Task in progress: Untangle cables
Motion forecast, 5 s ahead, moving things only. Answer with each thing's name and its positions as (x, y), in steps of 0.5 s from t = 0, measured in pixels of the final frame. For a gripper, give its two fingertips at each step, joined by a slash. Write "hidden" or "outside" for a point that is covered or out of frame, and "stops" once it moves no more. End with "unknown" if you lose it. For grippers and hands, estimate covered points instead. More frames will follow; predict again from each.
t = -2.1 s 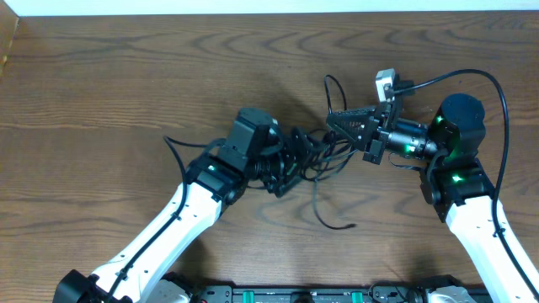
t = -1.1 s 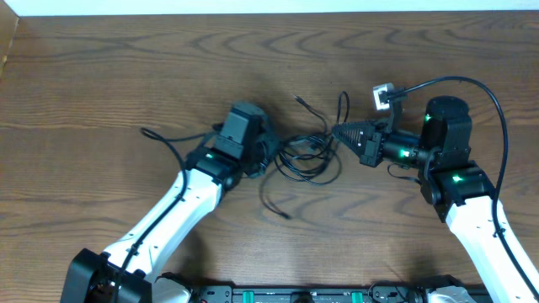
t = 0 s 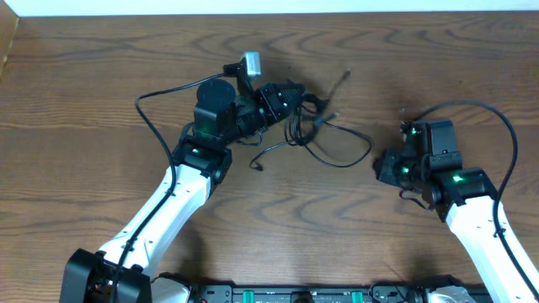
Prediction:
coiled black cable: (307, 122) (314, 131) (328, 129) (337, 119) (328, 120) (328, 135) (326, 149) (317, 160) (311, 159) (301, 146) (289, 131)
loose black cable: (321, 138) (325, 148) (337, 150) (358, 150) (363, 149) (365, 139) (365, 136) (360, 143) (353, 145) (337, 133) (318, 117)
robot's left gripper: (302, 88)/(303, 88) (322, 99)/(323, 99) (326, 92)/(326, 92) (283, 68)/(283, 68) (201, 42)/(199, 41) (222, 77)/(219, 78) (274, 112)/(283, 98) (308, 129)/(333, 127) (331, 141)/(332, 141) (290, 113)/(291, 113) (294, 109)/(295, 109)
robot's right gripper: (372, 160)/(382, 163) (352, 145)/(365, 148) (331, 129)/(331, 129) (382, 135)/(382, 135) (388, 137)/(388, 137) (371, 112)/(371, 112) (376, 110)/(376, 110) (358, 121)/(358, 121) (356, 125)/(356, 125) (379, 120)/(379, 120) (334, 140)/(338, 138)

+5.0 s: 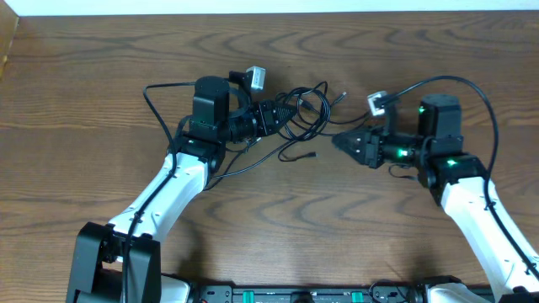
coiled black cable: (289, 131) (292, 134) (294, 137) (297, 140) (298, 145) (299, 147) (302, 158) (302, 159) (302, 160) (304, 163) (307, 168)
loose black cable: (318, 117) (323, 121) (327, 126) (333, 132) (339, 142) (339, 146) (355, 139) (361, 136) (360, 140) (360, 142) (361, 144)
robot's left gripper: (294, 109)/(295, 109) (307, 116)/(307, 116) (317, 112)/(317, 112) (313, 118)/(314, 118) (317, 126)/(317, 127) (319, 130)/(319, 130) (328, 136)/(328, 136) (319, 146)/(319, 147) (322, 141)/(322, 142) (325, 146)/(325, 147) (323, 154)/(324, 155)
robot's right gripper: (334, 140)/(338, 138) (329, 134)/(333, 137) (341, 136)/(346, 139) (355, 131)/(367, 133) (365, 111)/(373, 118) (352, 108)/(356, 118) (352, 77)/(352, 77) (417, 52)/(417, 52) (346, 105)/(352, 113) (346, 75)/(346, 75) (428, 8)/(430, 8)

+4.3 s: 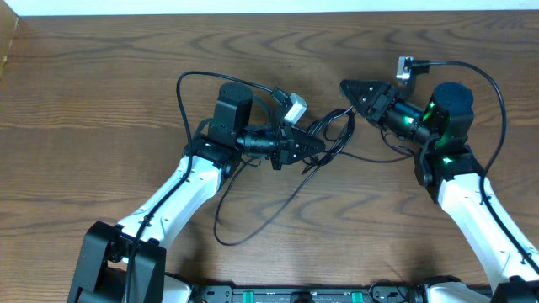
coiled black cable: (303, 162) (306, 166) (309, 171) (312, 174) (312, 174) (313, 174) (323, 168) (338, 157) (294, 166) (289, 169) (284, 173)
loose black cable: (360, 141) (361, 144) (361, 146) (361, 146) (354, 140) (346, 134) (385, 111) (430, 84) (434, 93) (415, 106) (396, 120)
robot's left gripper: (324, 146)/(325, 147) (323, 153)/(324, 154) (328, 155)/(328, 156) (331, 155)/(331, 156) (333, 140)/(334, 140) (334, 140)/(334, 141) (335, 140)/(335, 141) (338, 136)/(339, 137) (299, 142)/(299, 142) (299, 139)/(299, 140) (297, 129)/(297, 130)
robot's right gripper: (343, 83)/(349, 89) (384, 40)/(385, 39) (390, 65)/(403, 68) (368, 102)/(381, 95) (362, 109)/(373, 99) (344, 92)/(344, 92) (458, 41)/(458, 41) (528, 21)/(528, 21) outside (529, 55)/(531, 55) (445, 98)/(481, 121)

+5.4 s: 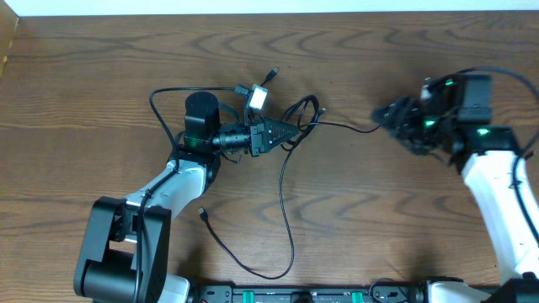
coiled black cable: (284, 173) (284, 173) (282, 175) (278, 177) (274, 179) (271, 180) (271, 178) (274, 171) (282, 157) (288, 148) (288, 153)
loose black cable: (396, 120) (396, 123) (390, 120) (423, 77) (456, 33) (486, 22) (498, 47) (497, 44) (514, 26) (517, 31) (467, 108)
robot's left gripper: (296, 128)/(297, 129) (296, 130)/(296, 130) (296, 131)/(296, 131) (291, 135)/(292, 135) (283, 144)/(284, 144) (276, 145)/(277, 144) (276, 145)/(277, 145) (282, 120)/(283, 120) (290, 98)/(290, 98) stops
robot's right gripper: (369, 115)/(385, 131) (331, 121)/(339, 134) (331, 122)/(331, 122) (436, 42)/(436, 42) outside outside (509, 32)/outside outside outside outside (484, 66)/(483, 103)

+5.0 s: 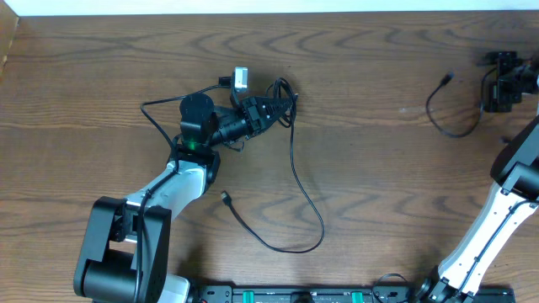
loose black cable: (467, 108) (472, 101) (502, 88) (501, 72) (502, 69) (502, 69) (503, 68) (503, 67) (504, 63) (510, 53) (518, 44)
robot's right gripper: (484, 66)/(483, 103) (493, 55)/(502, 92) (521, 66)/outside (507, 68)/outside (513, 51)/outside (534, 81)/outside outside (535, 73)/outside outside outside outside

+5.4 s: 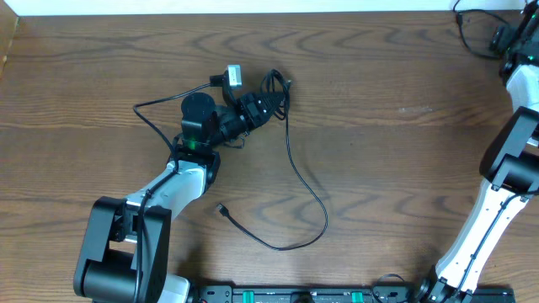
coiled black cable: (280, 148) (318, 117) (355, 86) (420, 98) (435, 129) (436, 162) (430, 179) (419, 184) (414, 183) stops
robot's left gripper: (280, 94)/(281, 93) (279, 76)/(280, 76) (339, 29)/(340, 29) (438, 43)/(440, 43) (485, 69)/(486, 69) (462, 122)/(495, 118) (449, 77)/(466, 84) (385, 164)/(415, 165) (321, 138)/(354, 150) (252, 65)/(297, 66) (233, 69)/(280, 69)
robot's right gripper: (512, 27)/outside outside outside outside outside outside outside outside outside (430, 132)/(465, 142) (384, 191)/(427, 199)

